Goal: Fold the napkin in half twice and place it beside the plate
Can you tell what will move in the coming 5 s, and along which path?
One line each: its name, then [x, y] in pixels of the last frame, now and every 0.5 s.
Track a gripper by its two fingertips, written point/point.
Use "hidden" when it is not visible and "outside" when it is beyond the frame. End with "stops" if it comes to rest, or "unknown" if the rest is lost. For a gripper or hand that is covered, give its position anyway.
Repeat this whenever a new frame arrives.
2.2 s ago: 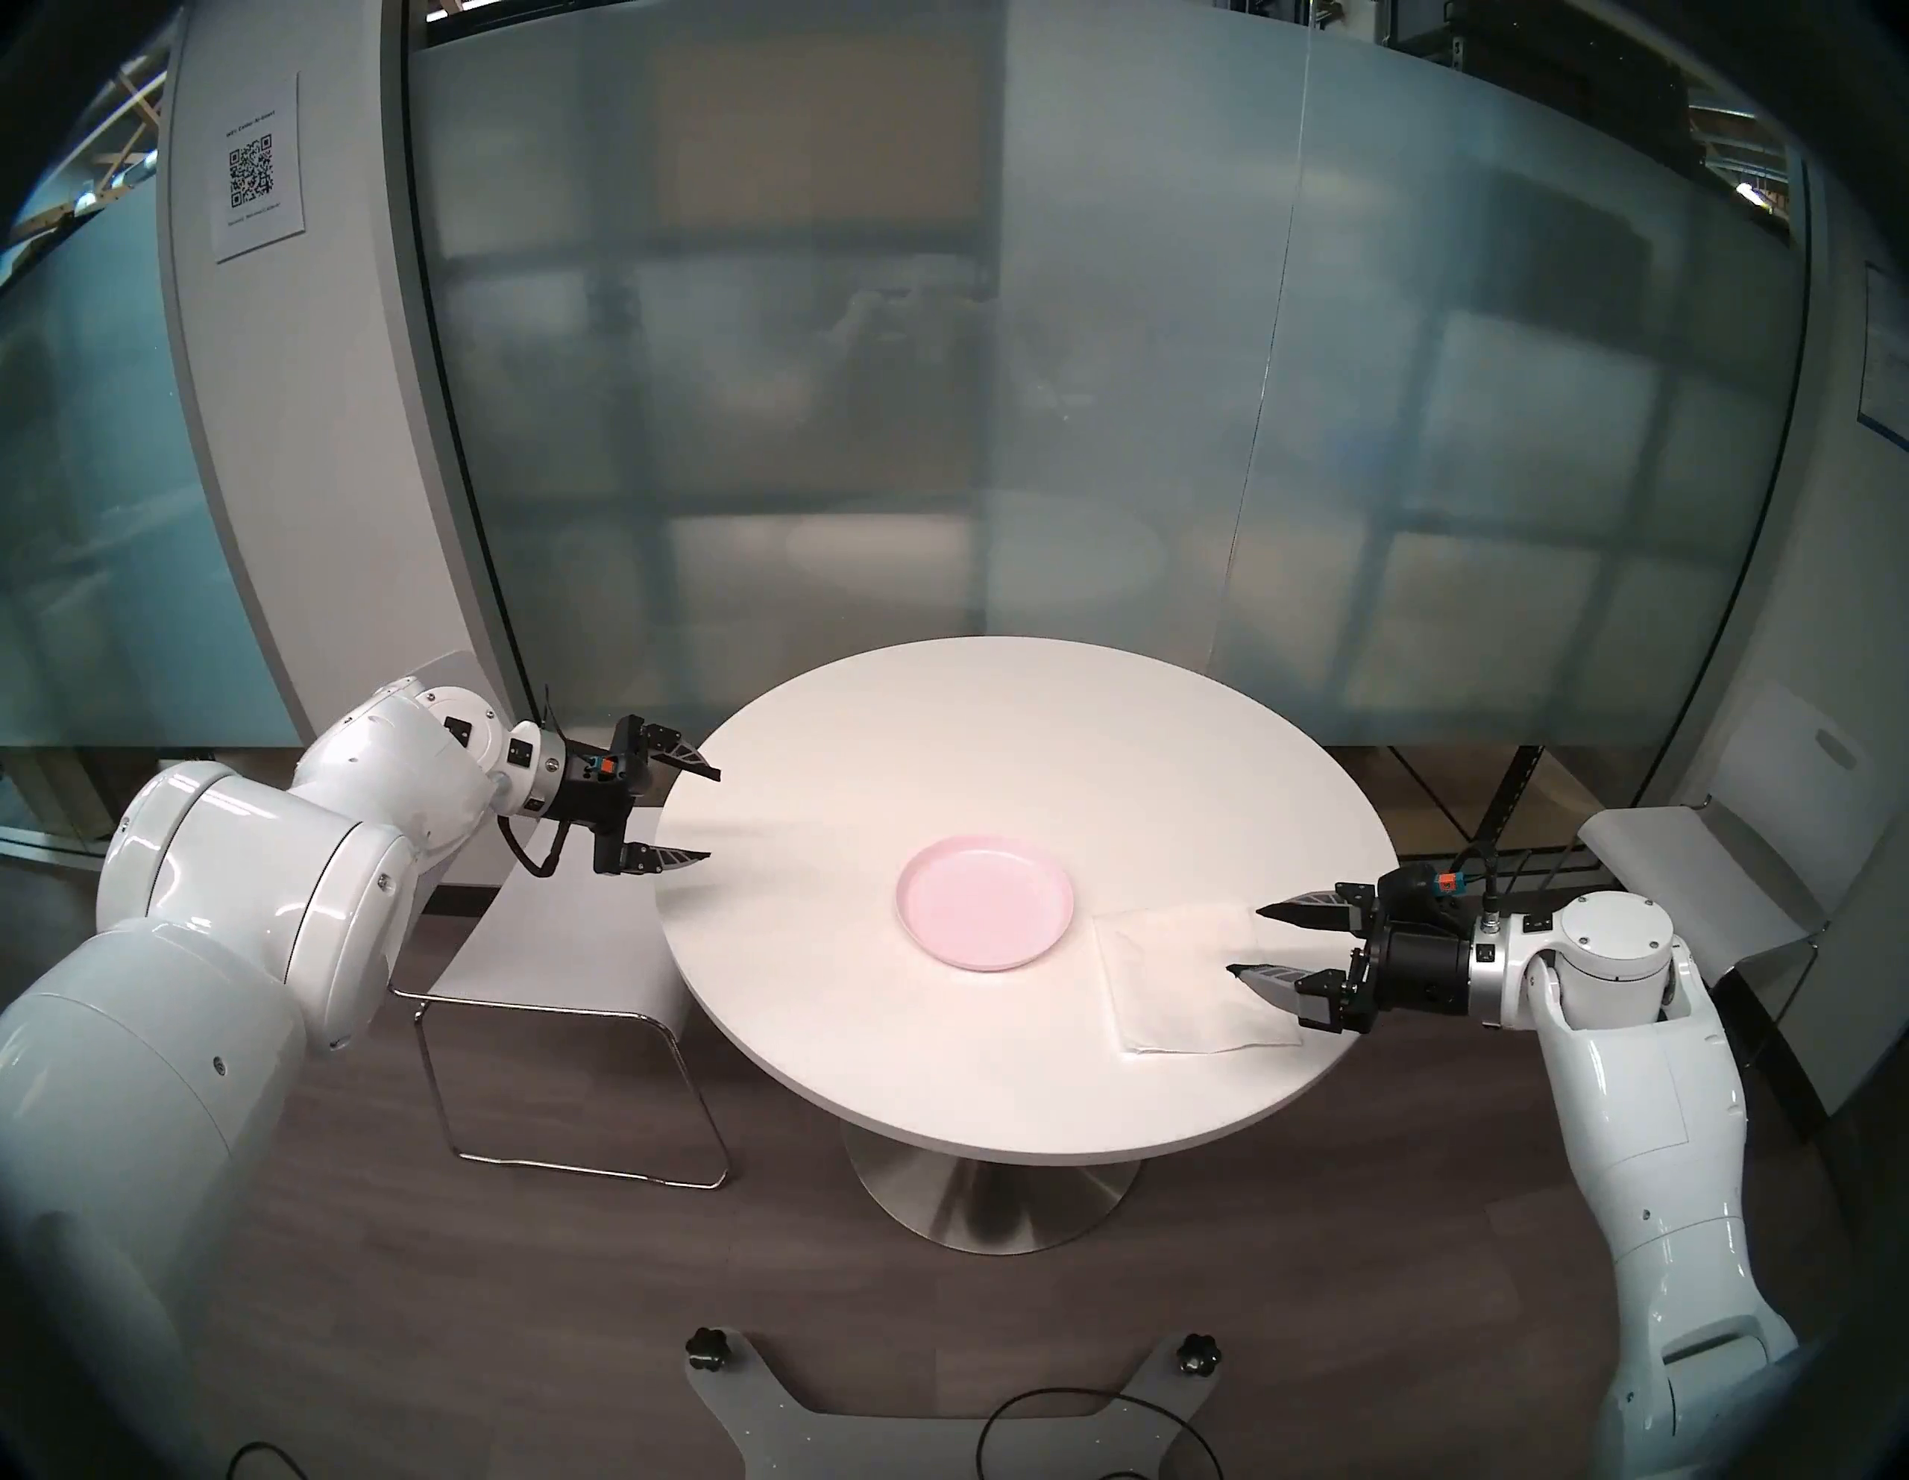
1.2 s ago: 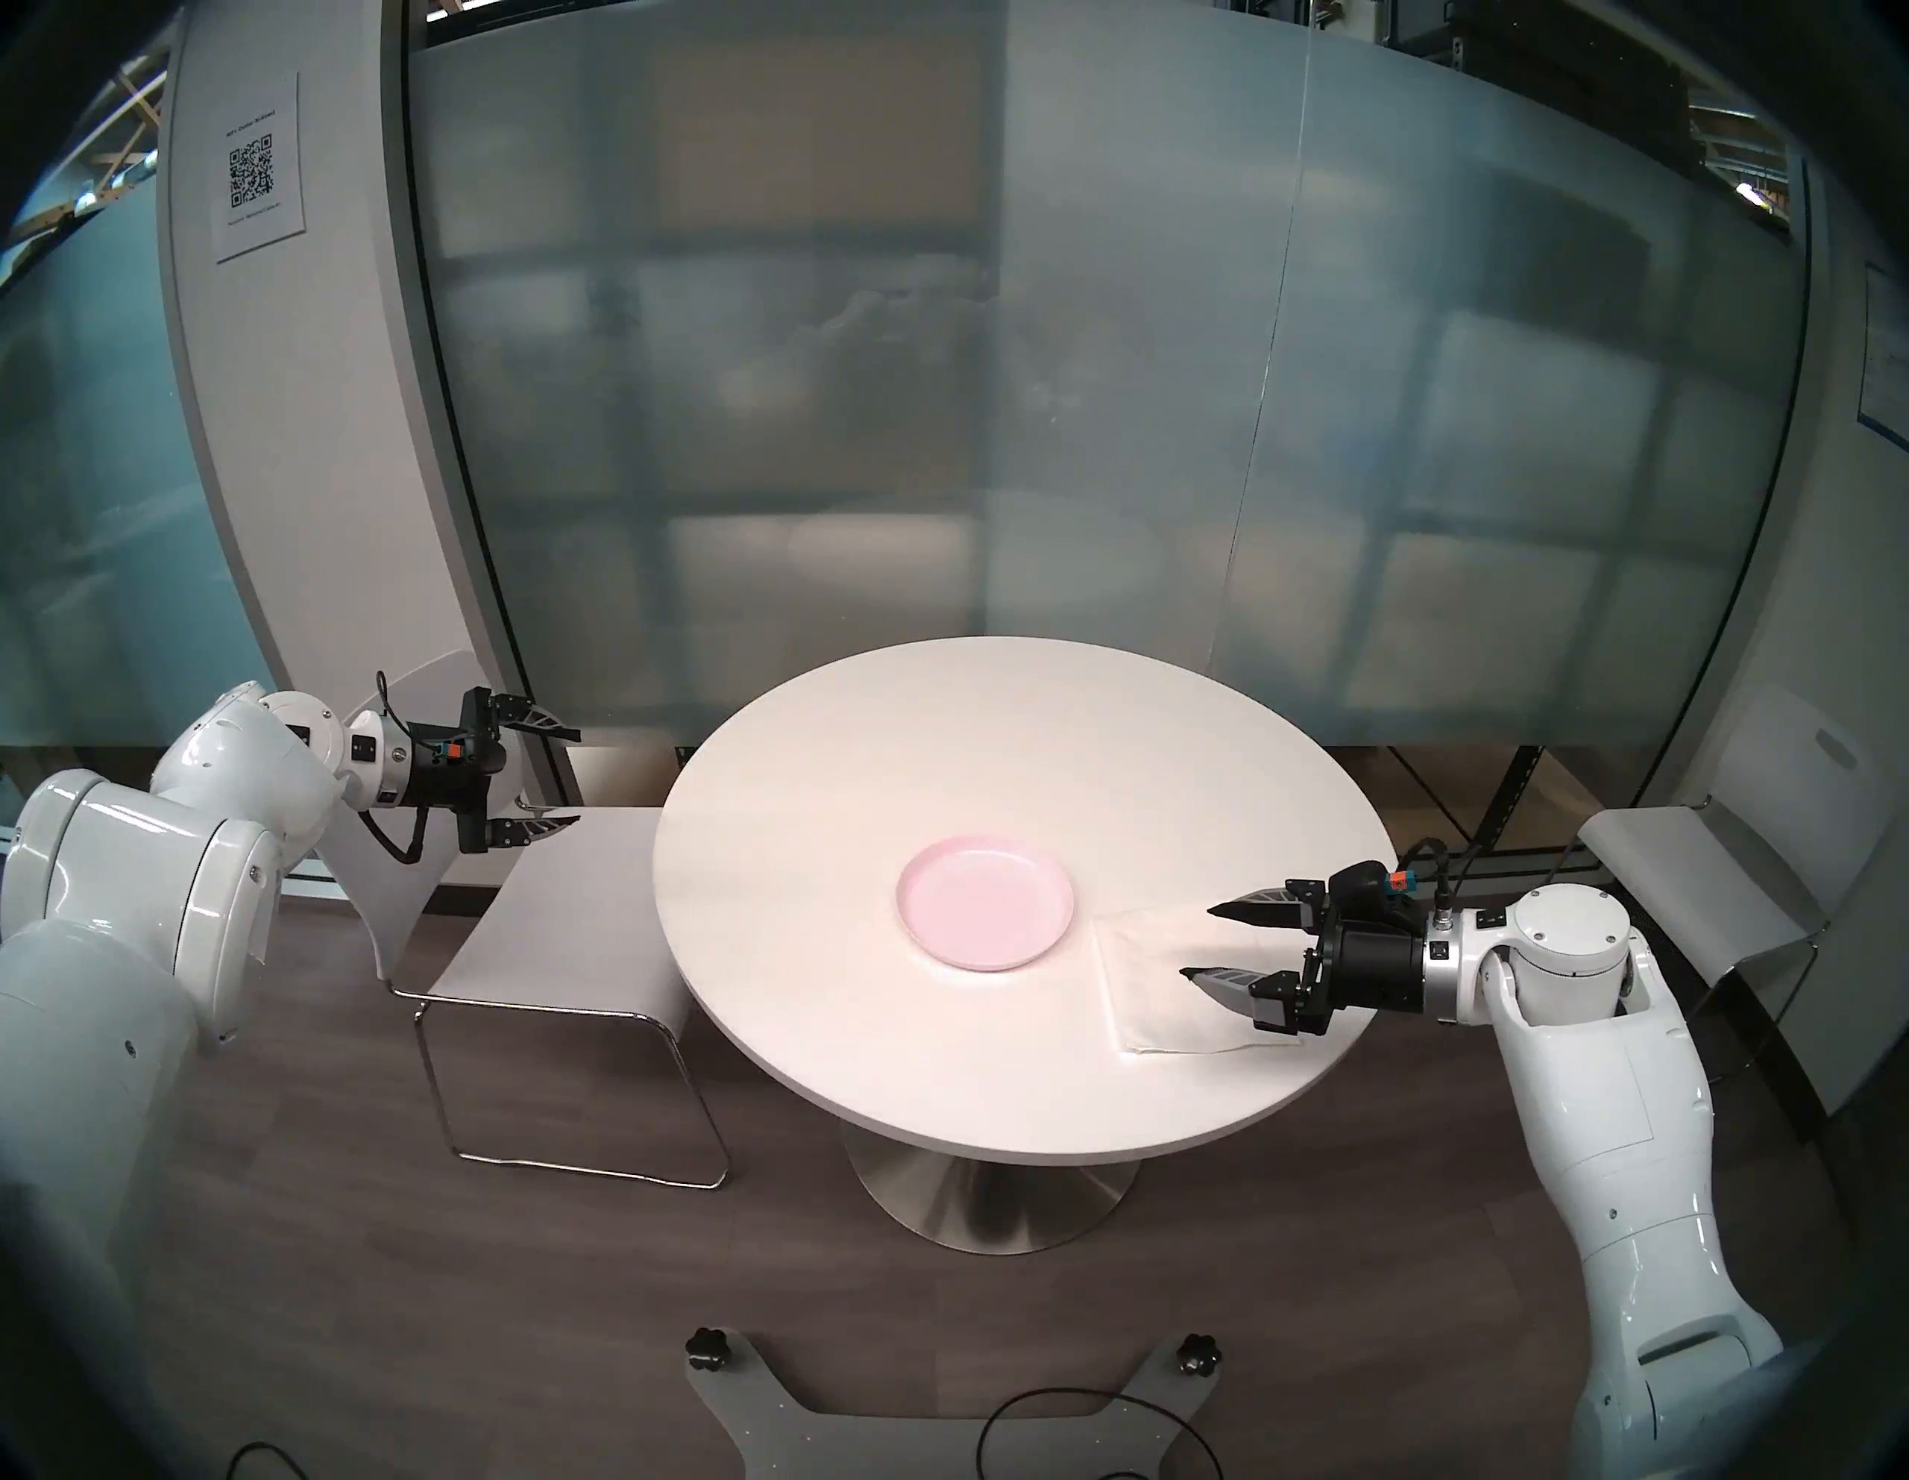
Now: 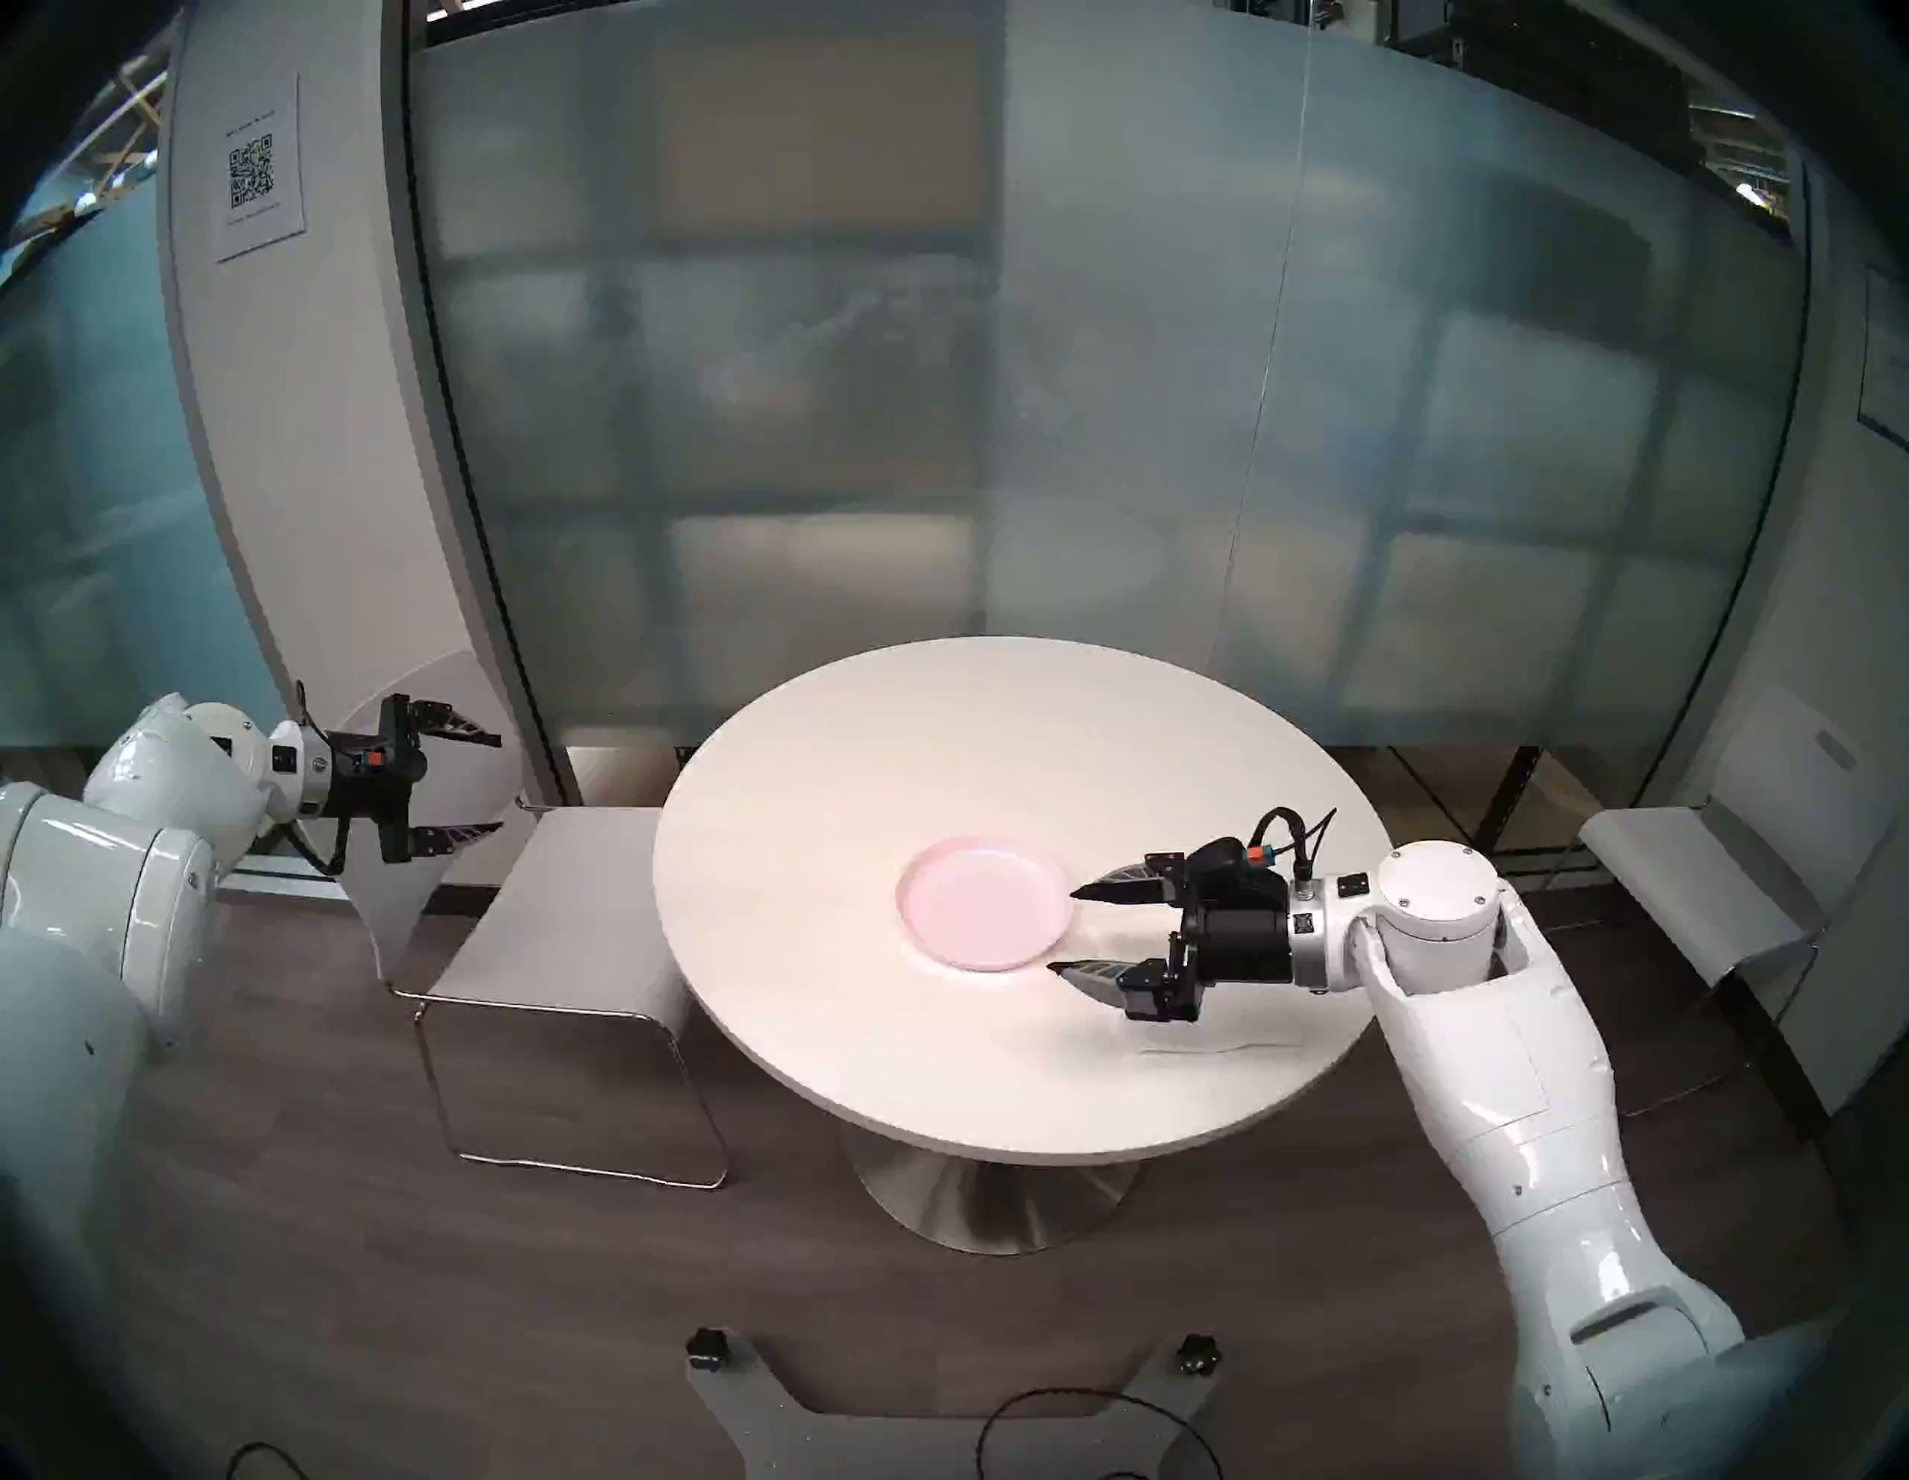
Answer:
pink plate: [987, 901] [987, 901] [987, 901] [987, 901] [987, 901] [988, 901] [989, 901] [990, 901] [1020, 889] [1044, 883] [1035, 880]
robot's left gripper: [493, 741]/[496, 819] [487, 743]/[490, 821] [467, 745]/[471, 824] [452, 747]/[457, 826] [447, 749]/[452, 828] [440, 751]/[444, 830] [431, 753]/[436, 832] [422, 754]/[426, 833] [413, 754]/[418, 833] stops
robot's right gripper: [1080, 896]/[1059, 966] [1045, 901]/[1024, 972] [1031, 904]/[1009, 976] [1040, 906]/[1018, 975] [1056, 915]/[1033, 983] [1057, 921]/[1035, 988] [1047, 931]/[1031, 983] [1037, 931]/[1025, 973] [1029, 937]/[1023, 960] [1022, 935]/[1018, 949] [1012, 937]/[1011, 939]

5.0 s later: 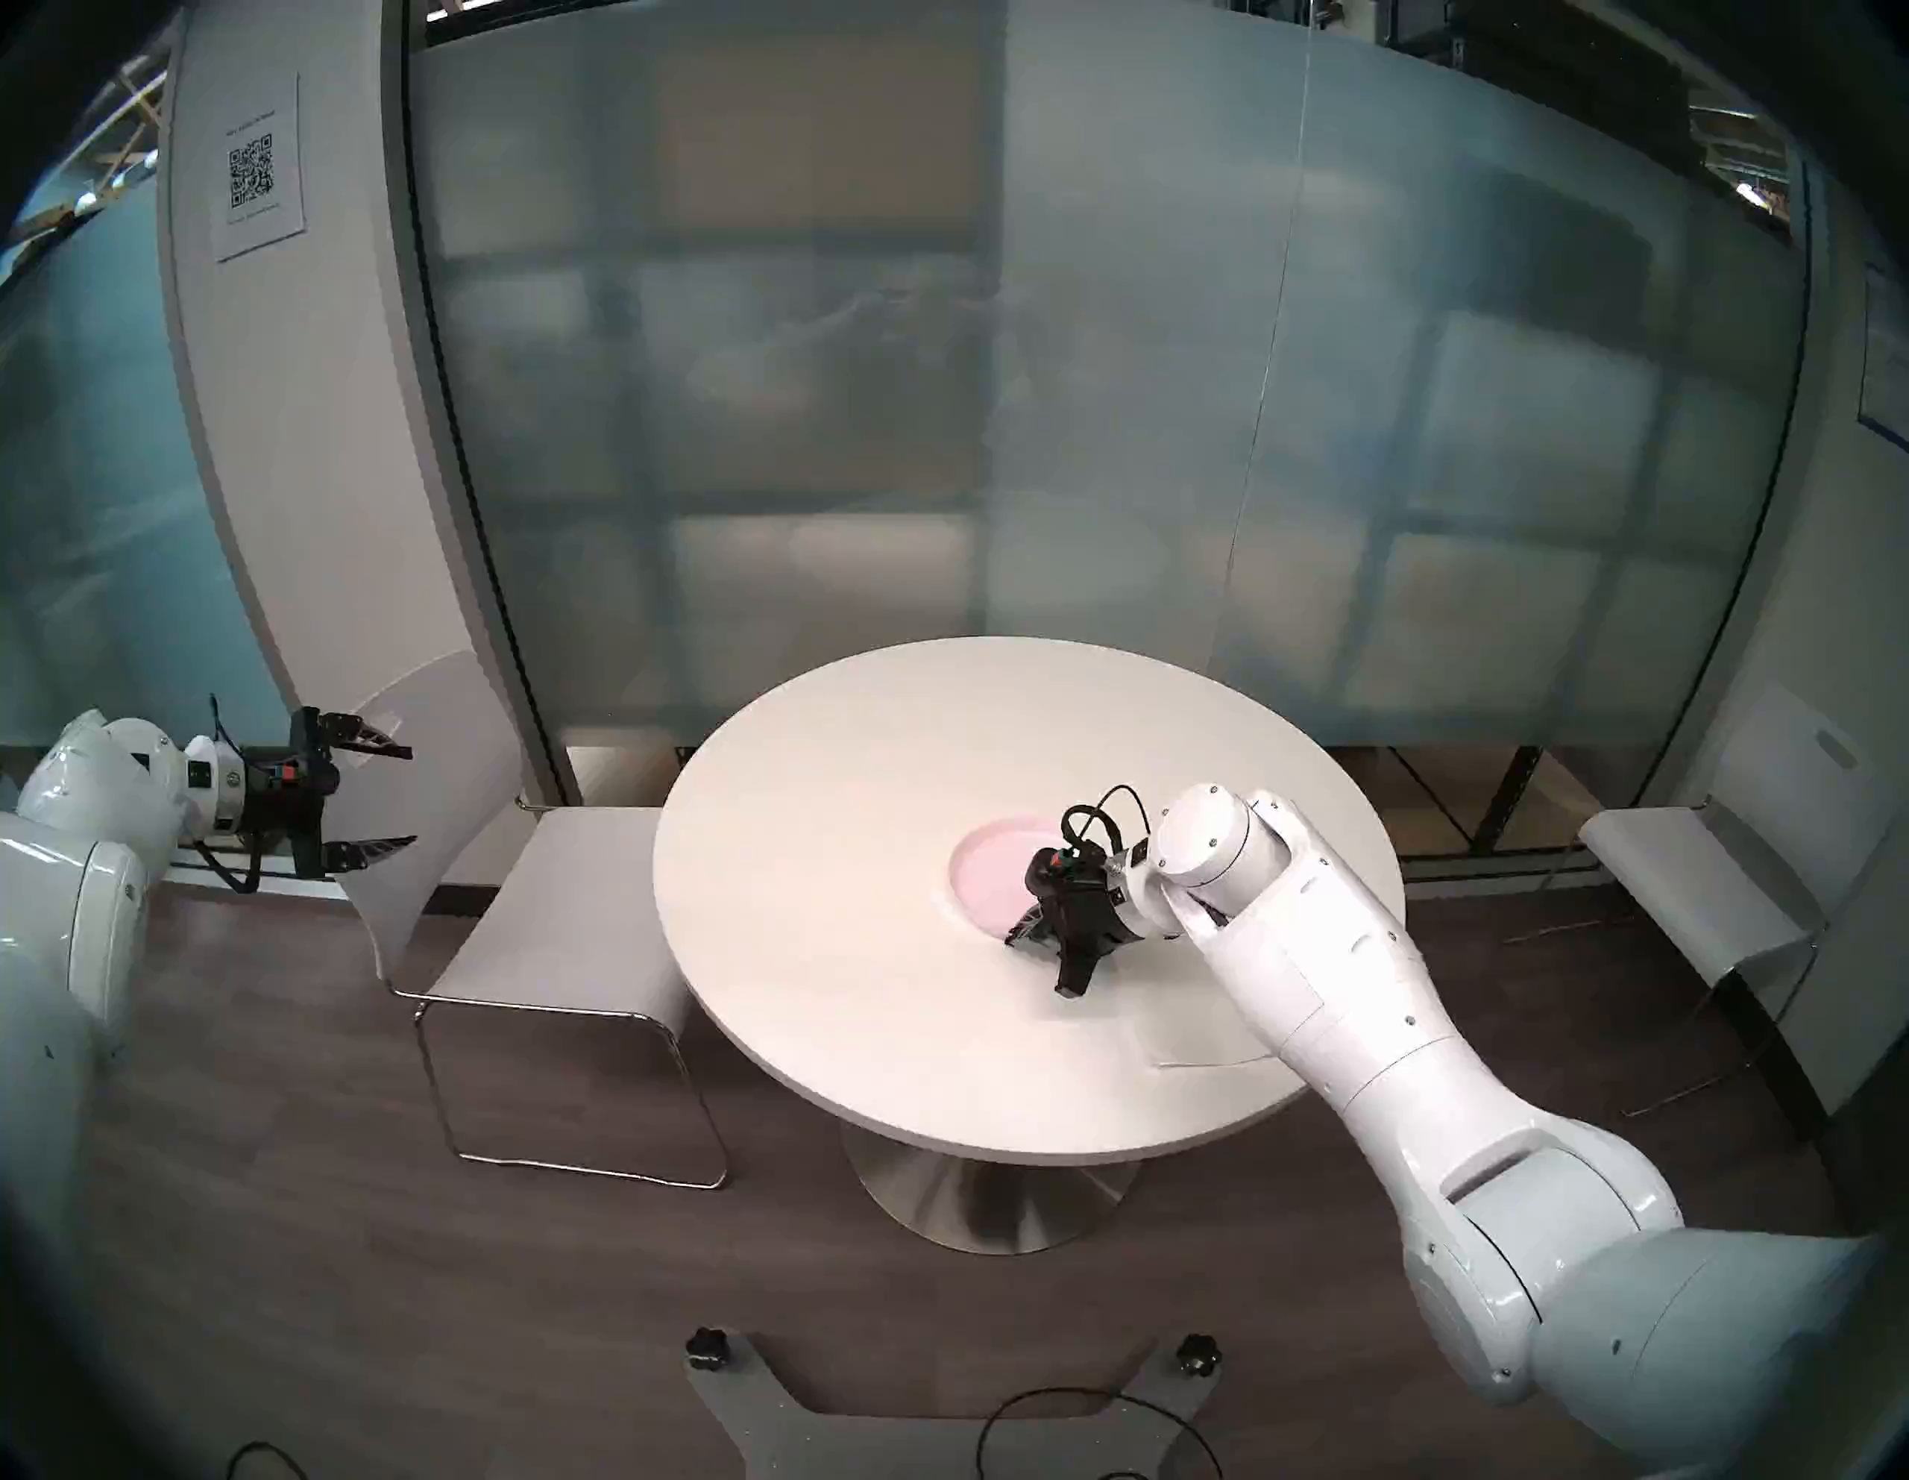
pink plate: [1035, 880] [1029, 878] [1022, 878] [1015, 880] [1011, 887] [1009, 891] [1006, 895] [1003, 899] [1000, 908] [999, 917] [999, 928]
robot's right gripper: [1012, 937]/[1011, 939] [1004, 935]/[1003, 938] [1000, 934]/[1000, 937] [997, 933]/[997, 936] [993, 933]/[991, 948] [990, 940]/[988, 955] [988, 951]/[987, 954] [988, 957]/[988, 960] [989, 966]/[989, 969] [989, 977]/[989, 979] [990, 988]/[990, 991]

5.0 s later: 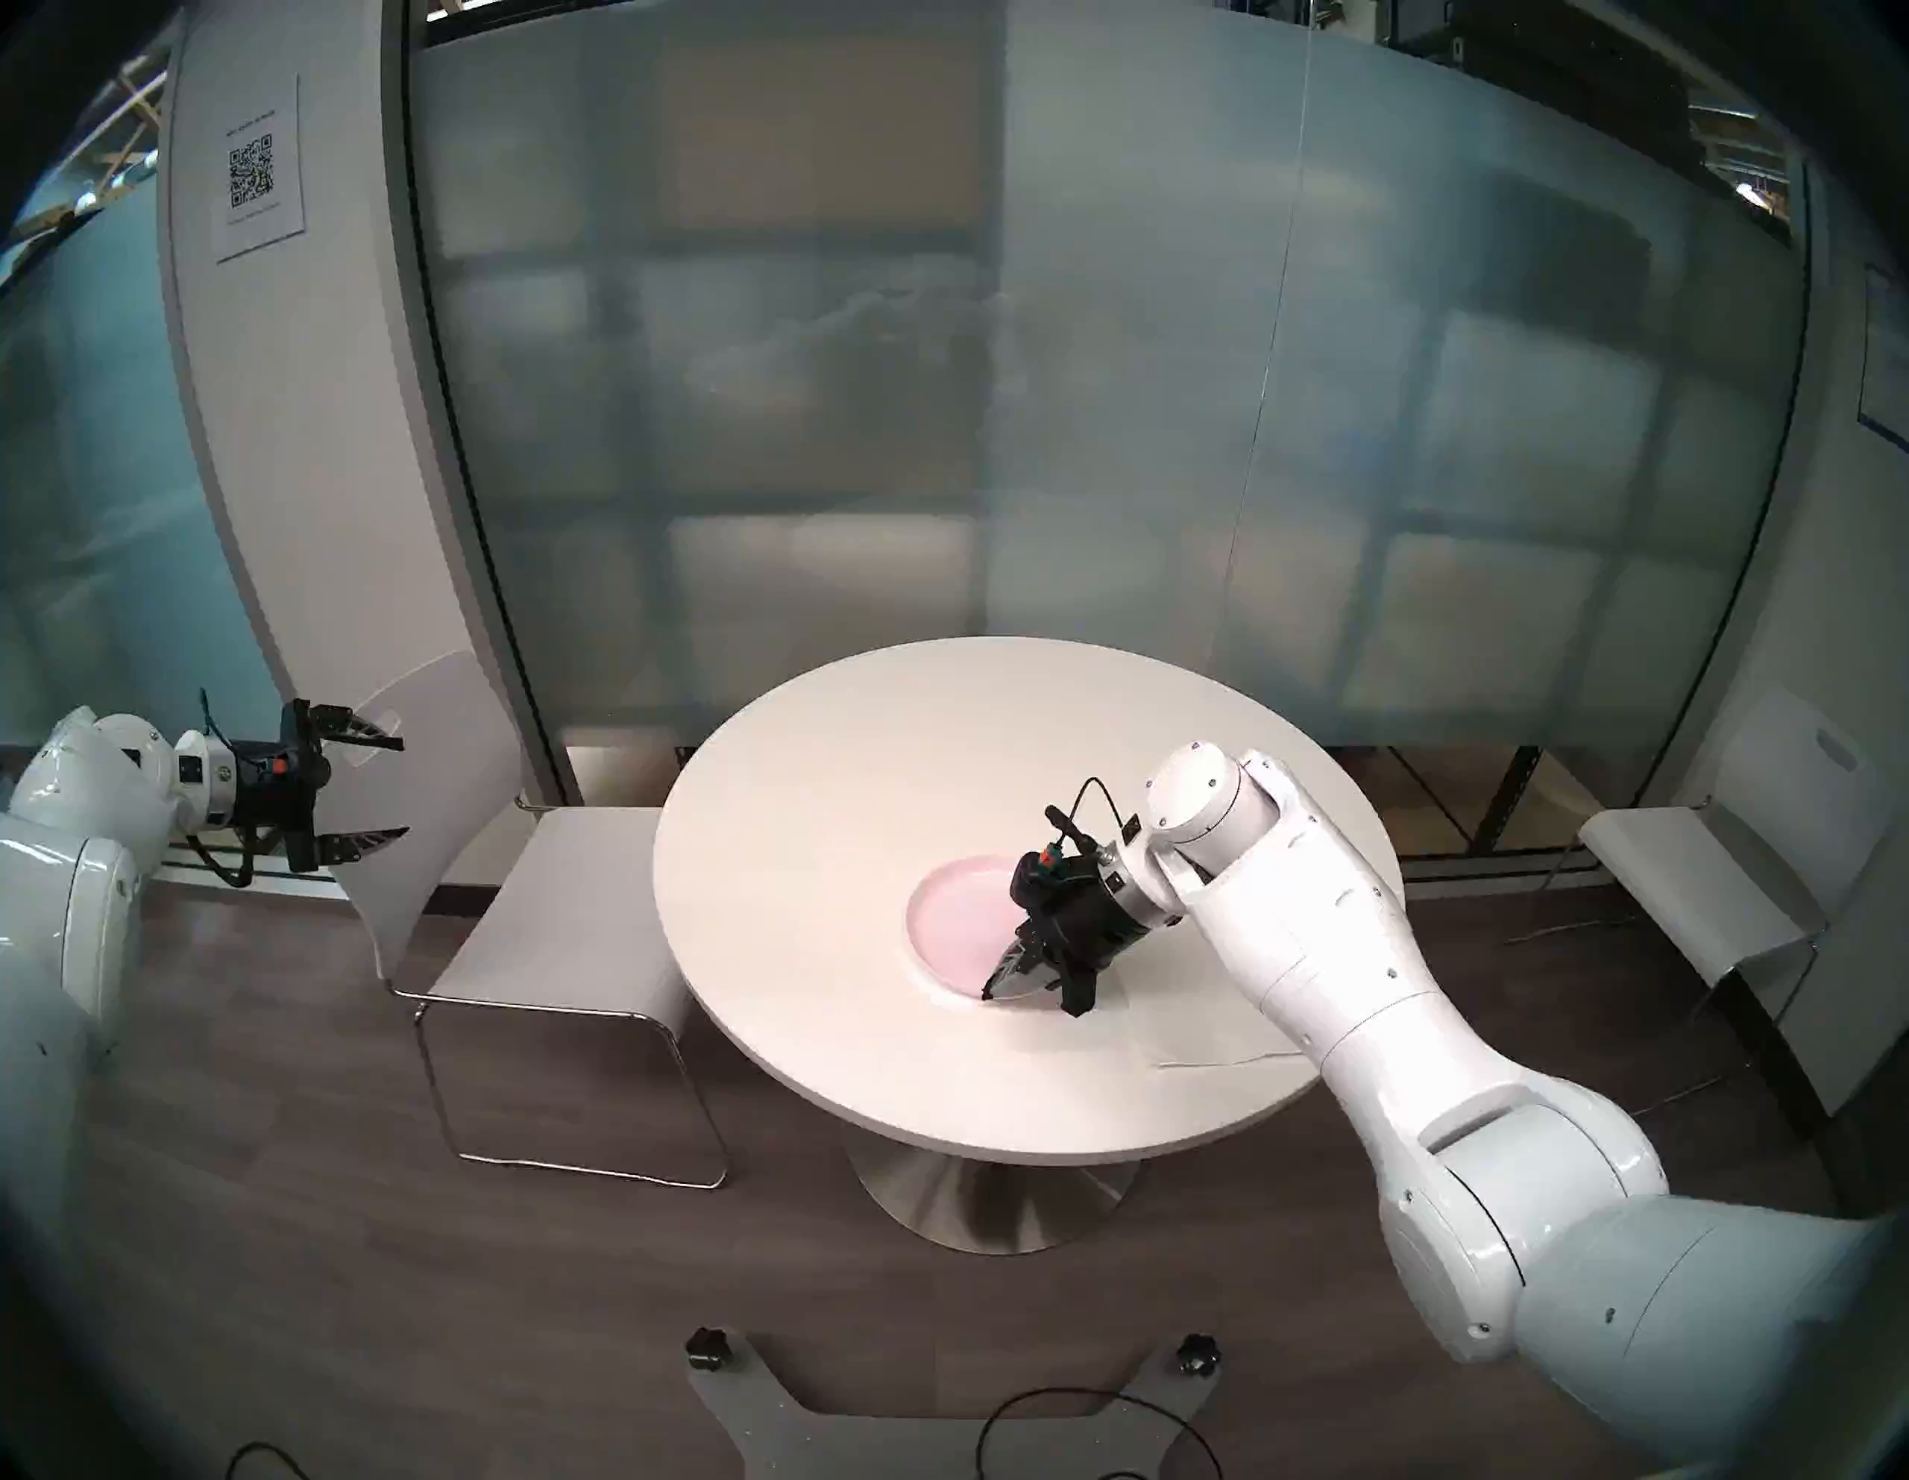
robot's left gripper: [392, 745]/[399, 825] [392, 743]/[399, 824] [392, 742]/[399, 823] [391, 741]/[399, 821] [391, 741]/[399, 821] [390, 741]/[399, 821] [391, 741]/[399, 821] [391, 741]/[399, 821] [404, 740]/[411, 820] [435, 737]/[442, 816] [459, 735]/[467, 814]
robot's right gripper: [990, 988]/[990, 991] [992, 993]/[992, 995] [992, 957]/[994, 1026] [993, 954]/[995, 1023] [993, 946]/[994, 1015] [997, 911]/[998, 980] [1026, 859]/[1026, 930] [1064, 804]/[1064, 876] [1116, 762]/[1113, 835] [1170, 729]/[1165, 803] [1209, 707]/[1201, 782]

